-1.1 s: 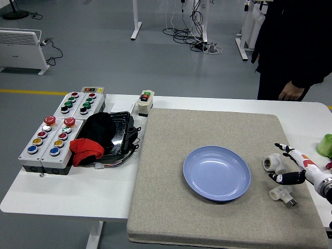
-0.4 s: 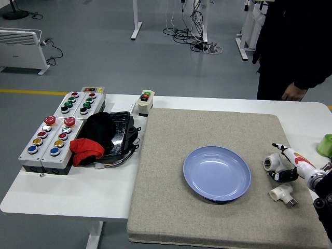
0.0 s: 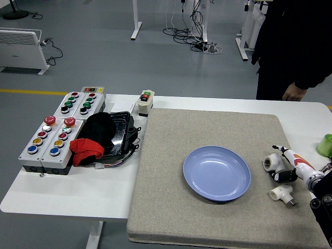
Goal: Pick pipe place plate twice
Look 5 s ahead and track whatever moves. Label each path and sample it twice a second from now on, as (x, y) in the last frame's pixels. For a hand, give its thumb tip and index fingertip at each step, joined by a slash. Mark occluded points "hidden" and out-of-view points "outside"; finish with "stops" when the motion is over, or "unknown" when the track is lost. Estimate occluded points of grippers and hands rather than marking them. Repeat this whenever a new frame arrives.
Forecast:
white elbow pipe fitting: (273, 163) (272, 161) (271, 160) (267, 154) (252, 145) (234, 162) (233, 167) stops
white and black robot hand: (270, 173)/(272, 146) (270, 169)/(268, 148) (269, 168)/(267, 148) (264, 161)/(262, 142) (249, 152)/(246, 132) (233, 170)/(226, 150) (230, 174)/(224, 147) (254, 175)/(250, 140) (275, 190)/(269, 154) (285, 208)/(276, 174) (285, 206)/(277, 179)
human hand (with smartwatch) on the right: (283, 99)/(287, 103) (283, 99)/(287, 103) (281, 99)/(286, 103) (281, 99)/(285, 103) (280, 99)/(285, 103) (281, 99)/(286, 103) (283, 99)/(287, 103) (284, 98)/(289, 101) (284, 95)/(289, 99) (284, 93)/(289, 96) (286, 92)/(291, 95)

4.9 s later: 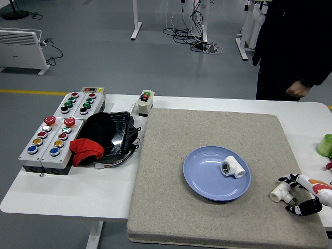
white tee pipe valve with metal stem: (283, 193) (282, 192) (271, 180) (235, 162) (207, 169) (201, 176) stops
white and black robot hand: (286, 207)/(278, 179) (283, 200)/(274, 178) (271, 188)/(264, 165) (235, 171)/(225, 149) (210, 176)/(198, 156) (211, 176)/(199, 156) (221, 153)/(215, 123) (260, 123)/(269, 97) (312, 119)/(308, 100) (328, 125)/(321, 108) (331, 129)/(324, 113)
human hand (with smartwatch) on the right: (287, 92)/(292, 95) (285, 93)/(290, 95) (275, 78)/(279, 81) (211, 19)/(212, 26) outside outside outside outside (253, 3)/(251, 7) (223, 112)/(230, 124) (201, 167)/(206, 186)
human hand on the left: outside outside outside (205, 10)/(203, 15) outside outside outside outside (254, 5)/(256, 9) (215, 35)/(216, 39) (221, 49)/(225, 51)

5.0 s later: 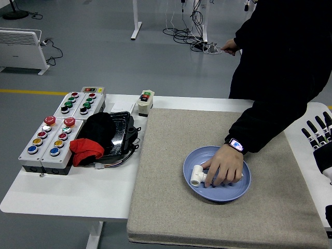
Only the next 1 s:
white tee pipe valve with metal stem: (201, 176) (213, 157) (276, 187)
white and black robot hand: (331, 129)/(324, 113) (331, 131)/(326, 114) (331, 128)/(331, 111)
human hand (with smartwatch) on the right: (201, 167)/(206, 186) (213, 152)/(218, 163) (273, 179)/(285, 188)
human hand on the left: (221, 49)/(225, 51) (228, 63)/(232, 63) (227, 67)/(231, 67)

